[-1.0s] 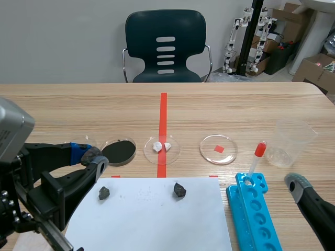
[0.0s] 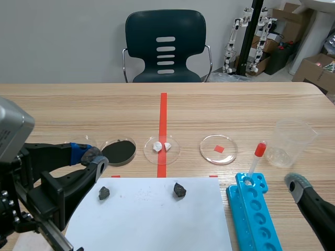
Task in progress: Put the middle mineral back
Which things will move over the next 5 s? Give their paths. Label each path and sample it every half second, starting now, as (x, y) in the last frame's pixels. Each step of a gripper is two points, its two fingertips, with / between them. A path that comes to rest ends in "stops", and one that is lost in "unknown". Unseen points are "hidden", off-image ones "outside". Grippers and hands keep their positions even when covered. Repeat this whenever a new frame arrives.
dark grey mineral rock: (92, 156) (91, 164) (115, 189) (128, 189) (139, 189) (142, 186) hidden hidden hidden (143, 190) (143, 190)
robot's left gripper: (94, 155)/(102, 160) (94, 163)/(102, 168) (118, 188)/(125, 193) (137, 193)/(144, 198) (142, 188)/(149, 192) (143, 185)/(149, 187) (142, 190)/(148, 192) (139, 188)/(145, 190) (135, 188)/(149, 192) (130, 185)/(160, 194) (124, 179)/(161, 191)

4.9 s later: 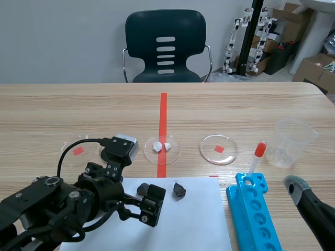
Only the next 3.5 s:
robot's left gripper: (125, 181)/(161, 193) (124, 175)/(163, 189) (125, 169)/(164, 183) stops

